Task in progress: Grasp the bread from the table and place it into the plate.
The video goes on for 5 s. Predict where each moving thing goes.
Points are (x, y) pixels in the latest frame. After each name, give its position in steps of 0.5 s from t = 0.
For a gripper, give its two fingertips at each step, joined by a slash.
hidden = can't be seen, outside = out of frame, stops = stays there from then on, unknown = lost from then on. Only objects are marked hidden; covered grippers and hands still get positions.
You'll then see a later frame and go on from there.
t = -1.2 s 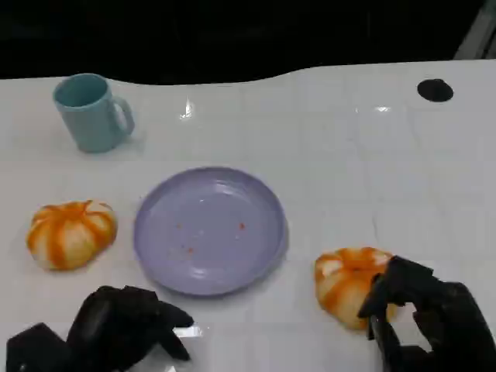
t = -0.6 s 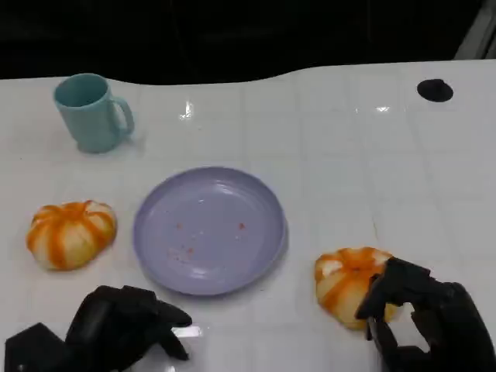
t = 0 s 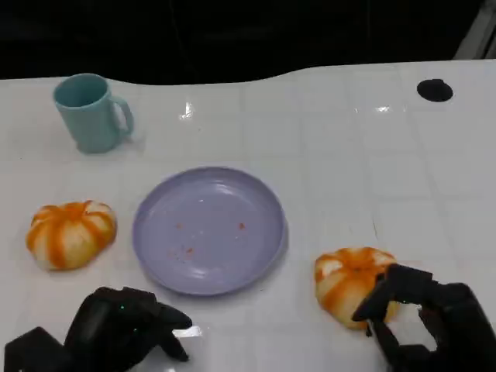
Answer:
orange-striped bread bun: (359, 288) (359, 288) (359, 288) (357, 287) (355, 286) (353, 285) (338, 267) (297, 240) (249, 211) (219, 220) (196, 231)
left gripper: (187, 360)/(191, 323) (188, 359)/(192, 323) (189, 359)/(193, 323) (191, 359)/(195, 323) (192, 358)/(196, 323) (194, 358)/(198, 322) (194, 358)/(198, 322) stops
right gripper: (370, 321)/(353, 319) (378, 328)/(339, 282) (385, 336)/(325, 245) (375, 328)/(327, 255) (365, 321)/(328, 266) (354, 314)/(329, 276) (341, 302)/(320, 260) (302, 275)/(281, 232) (258, 246)/(236, 201) (236, 242)/(211, 189) (224, 243)/(199, 181)

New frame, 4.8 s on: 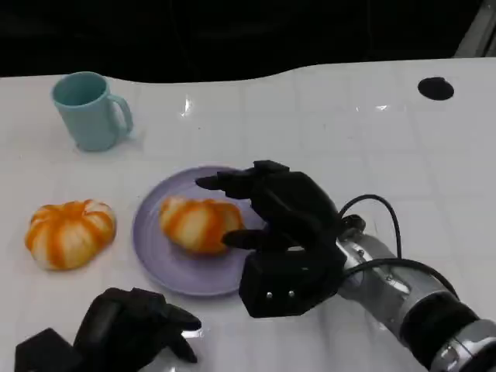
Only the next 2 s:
orange-striped bread bun: (201, 225) (188, 239) stops
right gripper: (222, 239)/(196, 182) (227, 247)/(202, 180) (262, 253)/(239, 190) (330, 273)/(310, 261) (364, 306)/(350, 308)

